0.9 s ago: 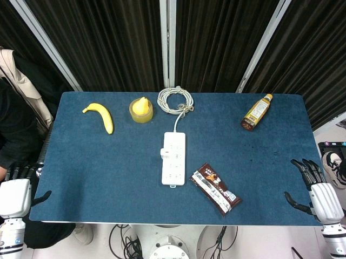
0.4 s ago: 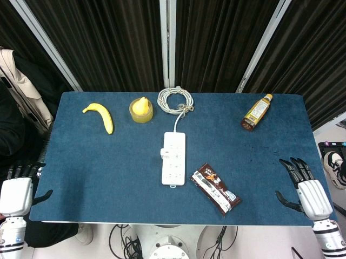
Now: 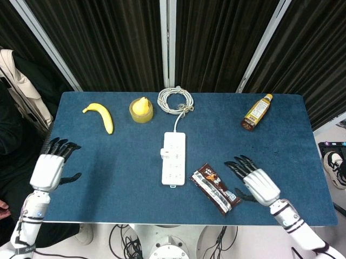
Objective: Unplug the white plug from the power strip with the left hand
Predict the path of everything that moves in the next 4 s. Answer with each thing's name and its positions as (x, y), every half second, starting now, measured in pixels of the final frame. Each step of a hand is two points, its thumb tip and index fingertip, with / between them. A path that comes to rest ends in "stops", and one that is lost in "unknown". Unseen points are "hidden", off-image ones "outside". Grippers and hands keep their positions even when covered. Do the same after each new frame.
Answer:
white plug: (165, 153) (165, 153) (165, 153) (165, 153) (166, 153) (167, 150) (154, 142) (140, 130) (132, 122)
left robot hand: (81, 174)/(81, 147) (132, 160)/(142, 137) (150, 165)/(163, 146) (168, 165)/(178, 149) (169, 160)/(175, 150) (170, 157)/(174, 147) (156, 148)/(160, 138) (117, 147)/(118, 127) (90, 147)/(89, 121)
right robot hand: (235, 188)/(224, 163) (195, 194)/(178, 174) (187, 197)/(170, 176) (185, 197)/(170, 177) (184, 197)/(169, 177) (183, 197)/(168, 177) (188, 197)/(172, 175) (227, 187)/(218, 161) (255, 179)/(251, 152)

